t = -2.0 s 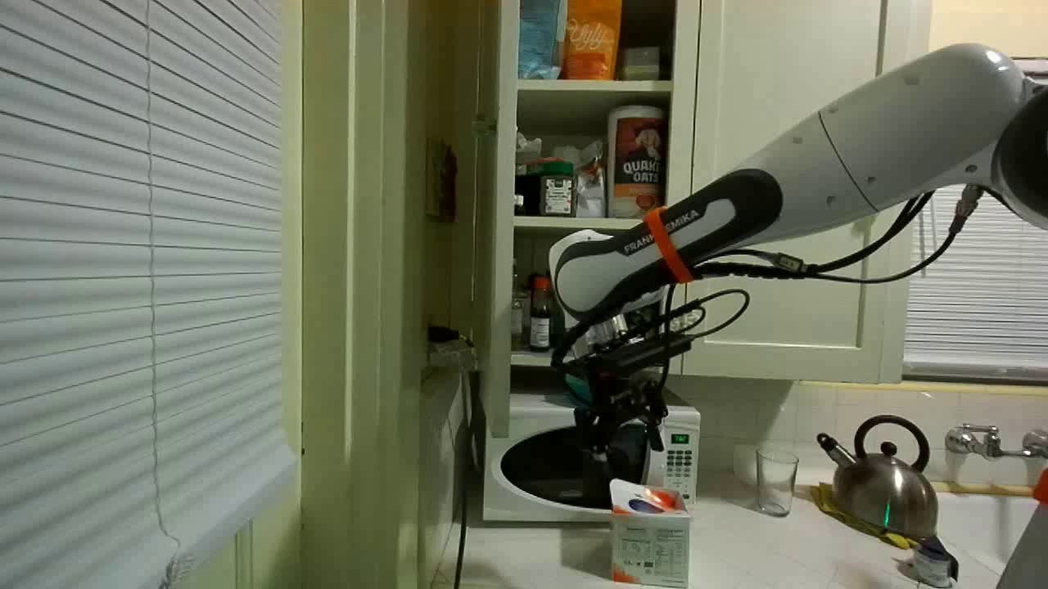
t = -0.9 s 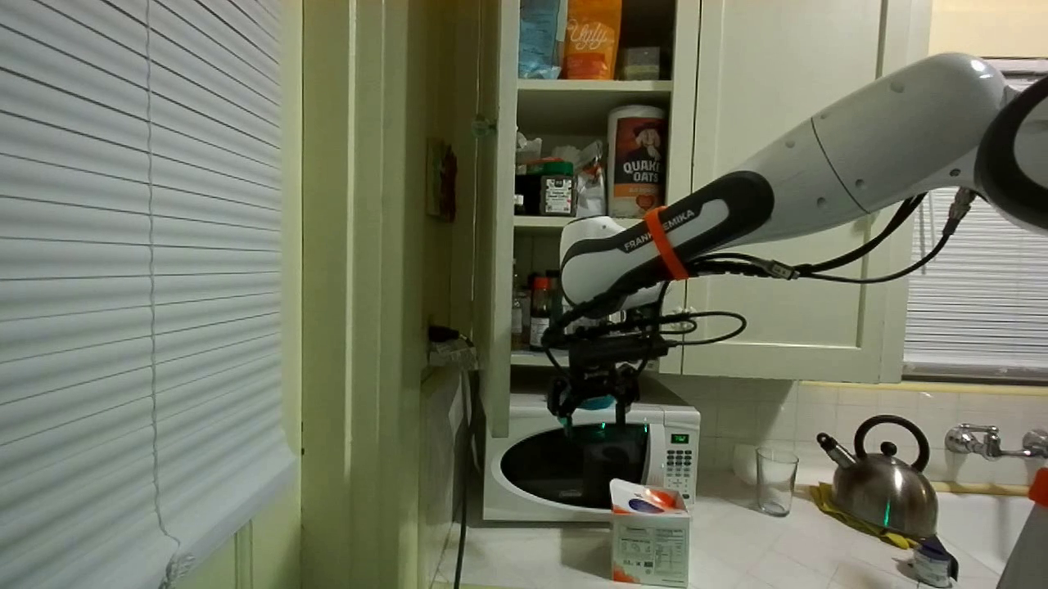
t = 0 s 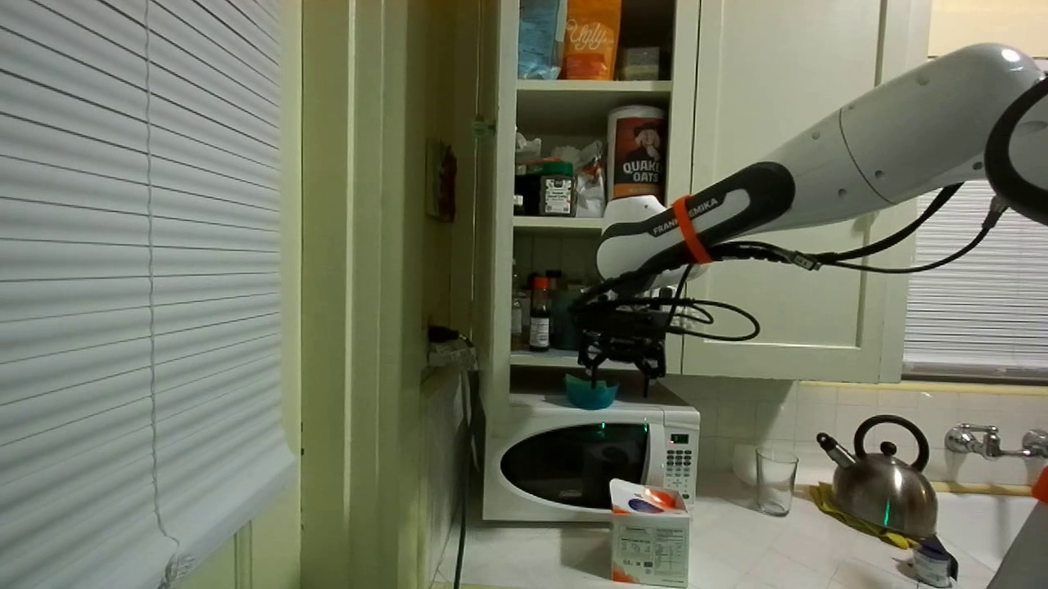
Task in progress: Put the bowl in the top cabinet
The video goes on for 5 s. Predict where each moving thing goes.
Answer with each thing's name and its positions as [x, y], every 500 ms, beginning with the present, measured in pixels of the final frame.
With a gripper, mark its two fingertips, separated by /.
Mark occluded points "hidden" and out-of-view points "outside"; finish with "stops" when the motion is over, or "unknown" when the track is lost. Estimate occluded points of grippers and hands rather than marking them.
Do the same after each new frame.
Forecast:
gripper: [646, 395]/[598, 388] [640, 401]/[598, 387] [644, 398]/[614, 379] [635, 404]/[620, 381] [626, 407]/[618, 388] [614, 394]/[613, 390] [611, 374]/[607, 364] [618, 380]/[603, 354] [622, 389]/[604, 362] [631, 410]/[614, 387] [622, 409]/[616, 400]

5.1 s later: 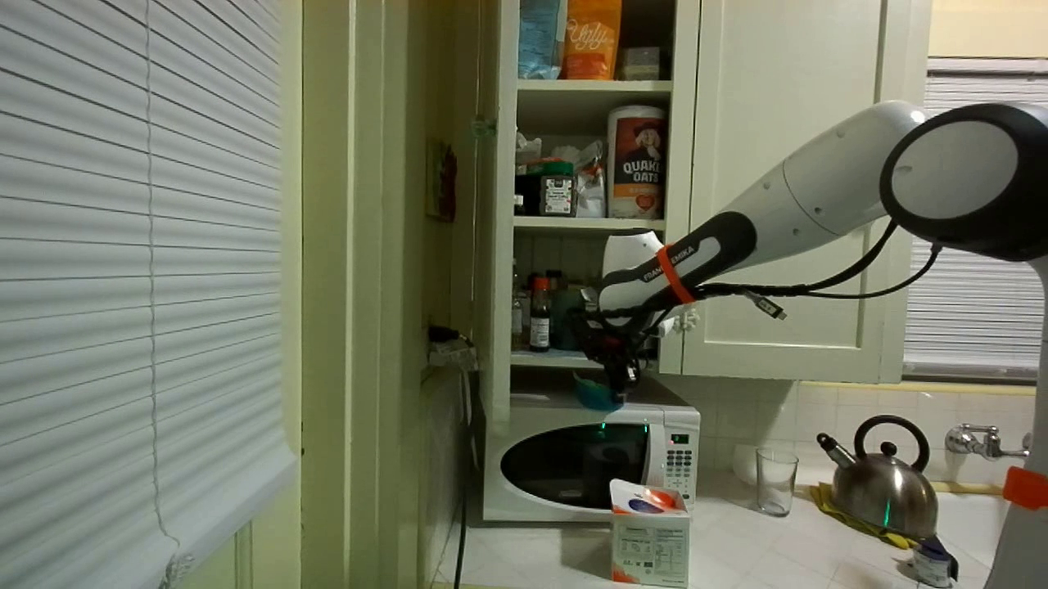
teal bowl: [601, 393] [602, 386] [592, 371] [573, 359] [553, 347] [542, 342] stops
gripper: [619, 403]/[616, 399] [622, 399]/[621, 398] [625, 361]/[623, 360] [595, 367]/[594, 366] [564, 358]/[563, 357] [561, 350]/[560, 349] stops

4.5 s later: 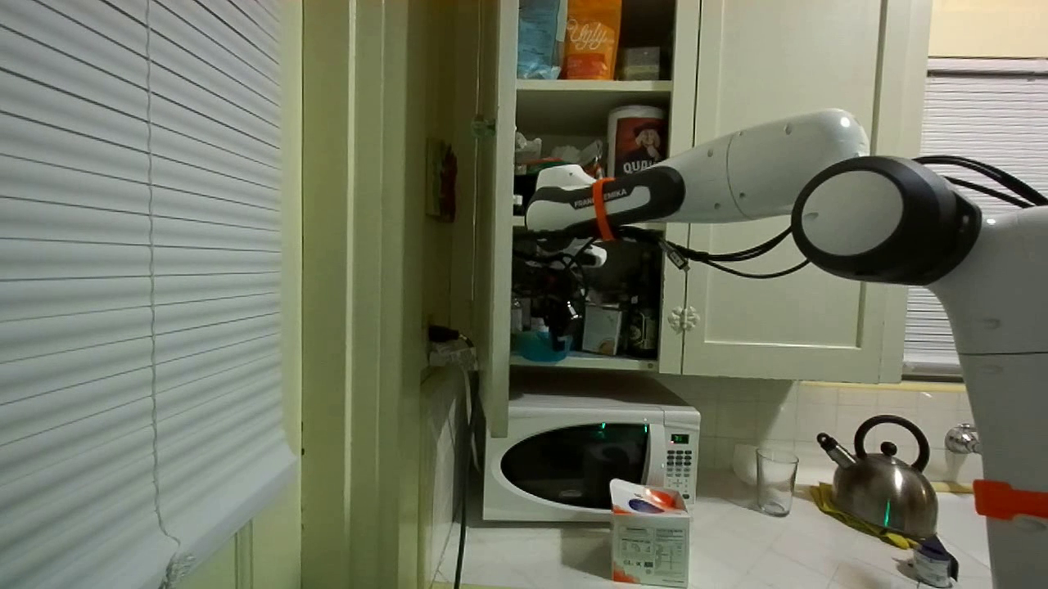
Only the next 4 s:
gripper: [562, 350]/[561, 350] [562, 349]/[561, 348] [560, 348]/[559, 347] [560, 347]/[560, 346] [560, 346]/[559, 345] [561, 349]/[557, 346] [567, 349]/[552, 338] [568, 335]/[549, 322] [574, 324]/[553, 310]

